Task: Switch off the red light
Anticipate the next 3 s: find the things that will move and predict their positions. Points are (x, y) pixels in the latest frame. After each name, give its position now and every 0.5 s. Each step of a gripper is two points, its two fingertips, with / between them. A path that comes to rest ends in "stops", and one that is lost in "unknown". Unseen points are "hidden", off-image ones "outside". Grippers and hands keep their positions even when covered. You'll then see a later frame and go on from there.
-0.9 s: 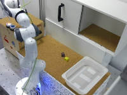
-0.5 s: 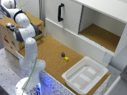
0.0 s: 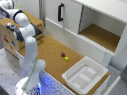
gripper: (10, 18)/(3, 18) (8, 18)/(7, 18) (8, 20)/(8, 20) (9, 19)/(9, 19) (12, 15)/(10, 16) (21, 16)/(13, 15) (26, 18)/(20, 17)

